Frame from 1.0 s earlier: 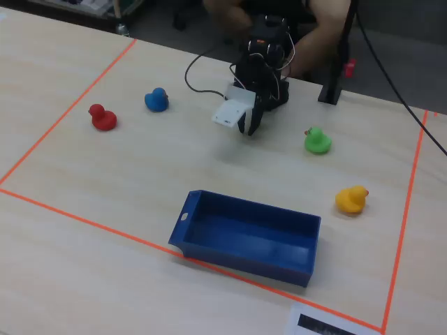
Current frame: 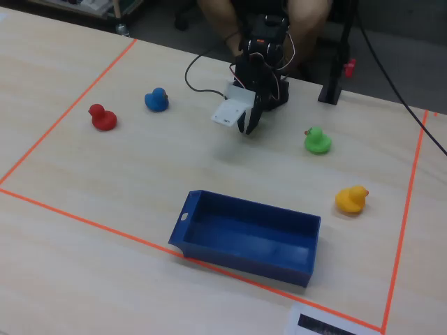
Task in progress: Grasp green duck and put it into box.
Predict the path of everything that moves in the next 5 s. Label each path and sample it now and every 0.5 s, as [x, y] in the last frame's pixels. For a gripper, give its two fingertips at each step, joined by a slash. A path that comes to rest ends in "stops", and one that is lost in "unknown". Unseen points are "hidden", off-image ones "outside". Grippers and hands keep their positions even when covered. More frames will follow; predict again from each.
green duck: [318, 141] [318, 141] [318, 141] [318, 141] [318, 141] [318, 141] [318, 141] [289, 164] [253, 192] [249, 228] [254, 239]
black robot gripper: [242, 132]/[248, 134] [245, 103]/[257, 106] [270, 109]/[302, 99] [288, 119]/[317, 109] [306, 129]/[332, 119] [309, 134]/[331, 126] [307, 137]/[328, 131] [280, 159]/[296, 157] [248, 187]/[258, 188] [249, 199]/[265, 202] [276, 169]/[289, 169]

